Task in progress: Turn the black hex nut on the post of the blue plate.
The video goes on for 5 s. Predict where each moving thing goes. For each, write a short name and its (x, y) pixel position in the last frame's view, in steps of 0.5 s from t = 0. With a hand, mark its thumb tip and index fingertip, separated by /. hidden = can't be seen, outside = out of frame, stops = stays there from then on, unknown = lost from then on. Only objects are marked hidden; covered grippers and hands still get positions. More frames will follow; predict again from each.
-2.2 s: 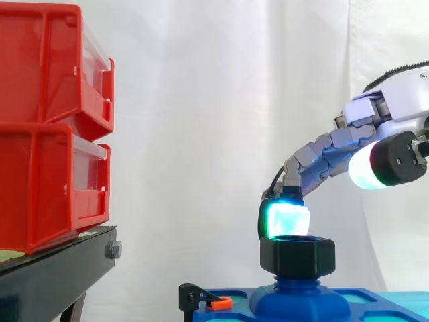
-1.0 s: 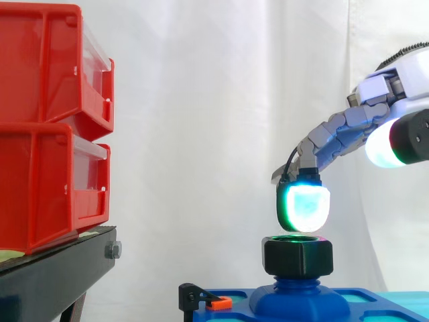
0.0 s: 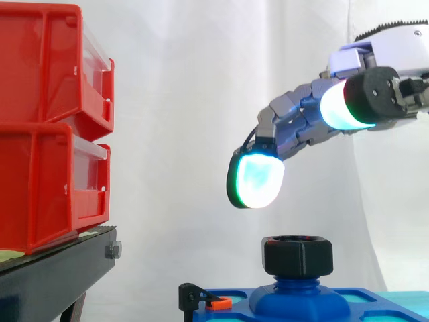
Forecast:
robot hand with glowing fingertips: (324, 109)/(256, 203) (321, 117)/(251, 211) (314, 115)/(247, 207) (309, 190)/(242, 258) (309, 220)/(239, 247) (308, 231)/(239, 246) (310, 234)/(243, 250) (312, 230)/(248, 252) (319, 226)/(256, 260) (326, 223)/(265, 267) (328, 213)/(264, 258)

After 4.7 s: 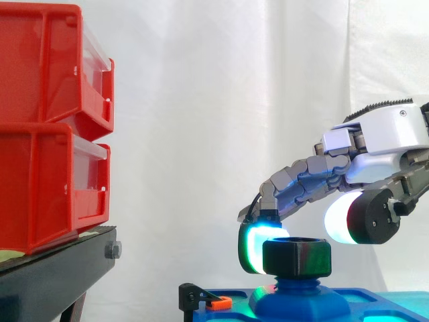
robot hand with glowing fingertips: (328, 222)/(268, 270) (327, 208)/(261, 250) (326, 193)/(255, 229) (317, 205)/(237, 224) (316, 219)/(230, 239) (316, 232)/(235, 248) (315, 233)/(239, 249) (318, 233)/(247, 254) (320, 233)/(250, 257) (324, 233)/(251, 258) (332, 228)/(252, 256)

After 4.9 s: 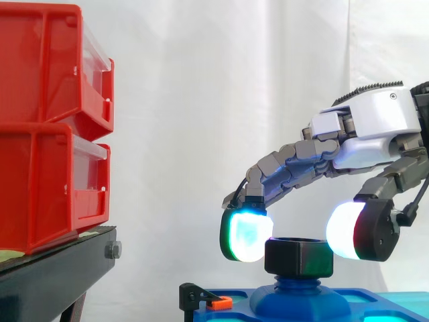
robot hand with glowing fingertips: (330, 232)/(251, 258) (340, 214)/(255, 250) (350, 211)/(259, 249) (359, 207)/(269, 247) (369, 198)/(283, 241) (380, 190)/(294, 233) (378, 176)/(286, 206) (351, 156)/(253, 174) (331, 200)/(243, 205) (339, 205)/(240, 204) (338, 217)/(235, 201)

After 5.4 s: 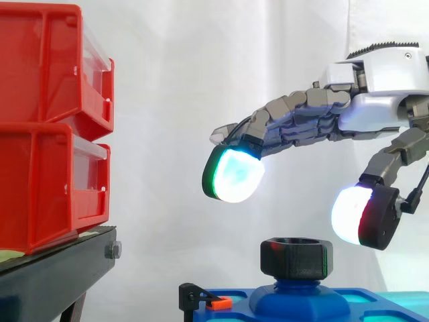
robot hand with glowing fingertips: (335, 216)/(233, 199) (324, 237)/(225, 223) (324, 237)/(226, 226) (325, 237)/(227, 229) (327, 238)/(231, 232) (332, 244)/(236, 238) (333, 244)/(237, 239) (334, 245)/(240, 241) (337, 245)/(242, 243) (335, 244)/(244, 243) (330, 241)/(246, 241)

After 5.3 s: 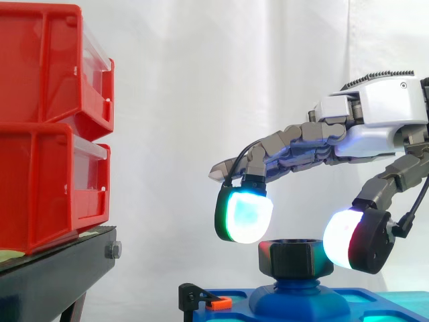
robot hand with glowing fingertips: (326, 240)/(247, 240) (325, 239)/(249, 240) (321, 234)/(244, 235) (322, 236)/(245, 237) (320, 238)/(245, 242) (317, 242)/(244, 253) (325, 245)/(245, 256) (334, 237)/(250, 261) (337, 226)/(254, 261) (343, 229)/(260, 266) (348, 229)/(264, 265)

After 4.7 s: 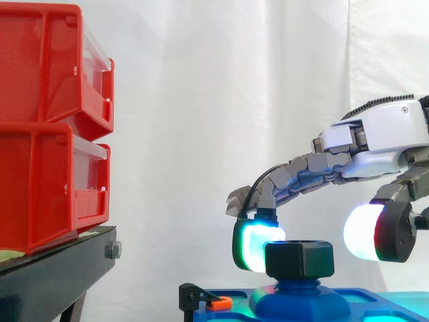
robot hand with glowing fingertips: (347, 233)/(263, 269) (349, 227)/(265, 263) (351, 220)/(266, 257) (365, 228)/(274, 262) (373, 227)/(283, 261) (379, 216)/(291, 249) (380, 204)/(293, 227) (373, 186)/(287, 201) (337, 159)/(252, 171) (333, 175)/(246, 176) (338, 184)/(240, 180)

